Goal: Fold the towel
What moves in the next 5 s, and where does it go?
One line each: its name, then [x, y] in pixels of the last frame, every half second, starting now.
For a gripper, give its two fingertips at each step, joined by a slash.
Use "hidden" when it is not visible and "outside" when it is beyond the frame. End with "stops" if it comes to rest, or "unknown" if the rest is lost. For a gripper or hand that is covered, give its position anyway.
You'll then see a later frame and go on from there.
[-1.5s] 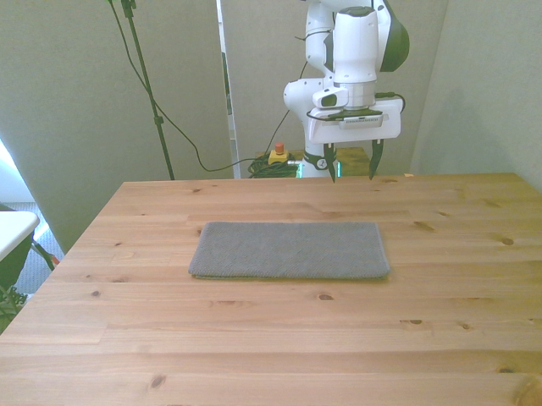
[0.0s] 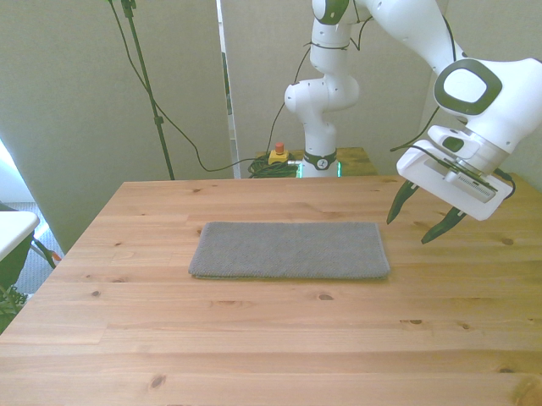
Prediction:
gray towel: [290, 250] [290, 250] [290, 250] [290, 250] [290, 250] [290, 250] [293, 251] [305, 251] [309, 252] [313, 252] [303, 248]
gripper: [393, 218]/[425, 236] [378, 227]/[406, 247] [356, 226]/[384, 247] [347, 227]/[375, 248] [350, 231]/[375, 248] [355, 237]/[369, 247] [360, 241]/[366, 245] [391, 239]/[391, 239] [400, 221]/[400, 221] [361, 206]/[361, 206] [326, 199]/[326, 199]

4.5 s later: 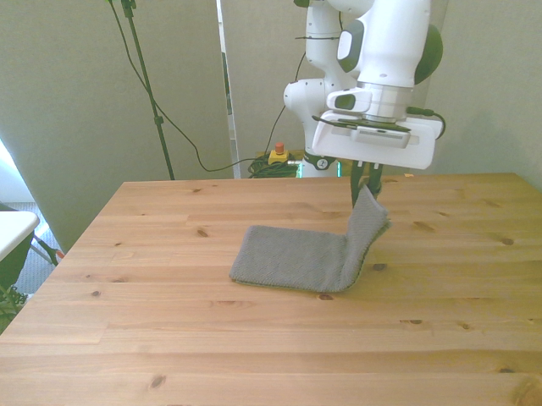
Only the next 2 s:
gray towel: [313, 252] [303, 248] [293, 243] [284, 243] [283, 250]
gripper: [361, 206]/[361, 206] [326, 199]/[326, 199] [300, 192]/[300, 192] [273, 205]/[273, 205] [264, 201]/[276, 202]

